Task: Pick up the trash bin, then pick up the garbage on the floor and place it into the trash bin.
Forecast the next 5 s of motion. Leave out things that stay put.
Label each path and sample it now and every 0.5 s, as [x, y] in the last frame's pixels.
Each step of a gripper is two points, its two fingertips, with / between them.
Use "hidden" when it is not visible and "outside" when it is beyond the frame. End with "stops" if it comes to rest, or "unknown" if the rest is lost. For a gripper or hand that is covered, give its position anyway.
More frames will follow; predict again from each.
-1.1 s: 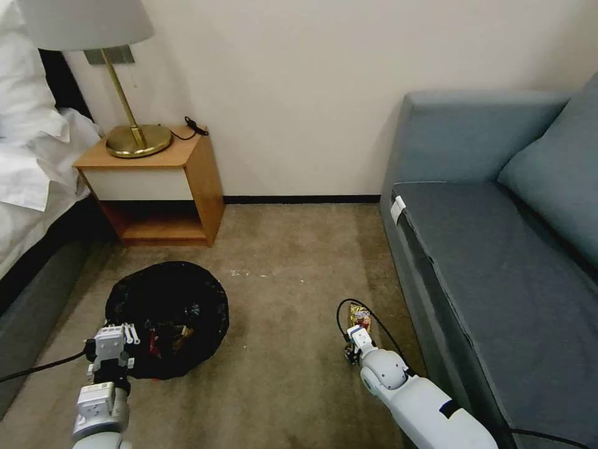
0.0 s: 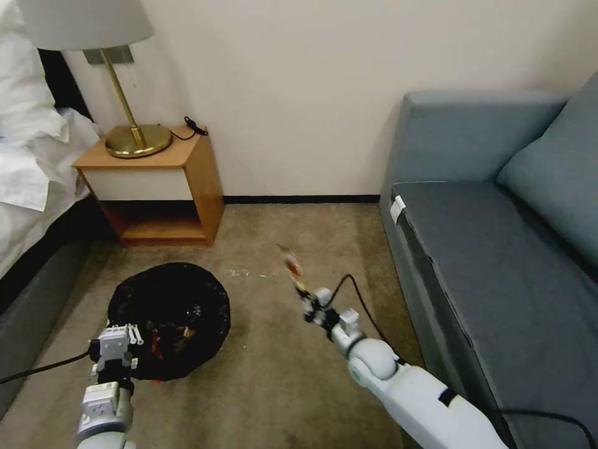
trash bin with black liner: [169, 321] [170, 320] [171, 319] [171, 317] [172, 320] [168, 324] [175, 334] [172, 346] [169, 349] stops
red and yellow snack wrapper: [292, 268] [190, 261] [183, 277] [177, 294] [184, 319] [189, 339] [203, 335] [203, 343] stops
robot's left gripper: [125, 306]/[129, 305] [126, 305]/[130, 305] [127, 301]/[131, 301] [126, 302]/[129, 301] [126, 302]/[130, 302] [118, 312]/[122, 311] [126, 333]/[128, 331] [125, 351]/[128, 347] [82, 319]/[113, 299] [137, 285]/[189, 287] [129, 284]/[181, 284]
robot's right gripper: [301, 291]/[301, 291] [204, 286]/[204, 286] [185, 301]/[185, 301] [181, 321]/[177, 324] [199, 313]/[177, 337] [298, 235]/[260, 252] [408, 231]/[359, 237] [417, 242]/[368, 245] [423, 252]/[375, 253] [440, 279]/[388, 283] [442, 275]/[389, 279]

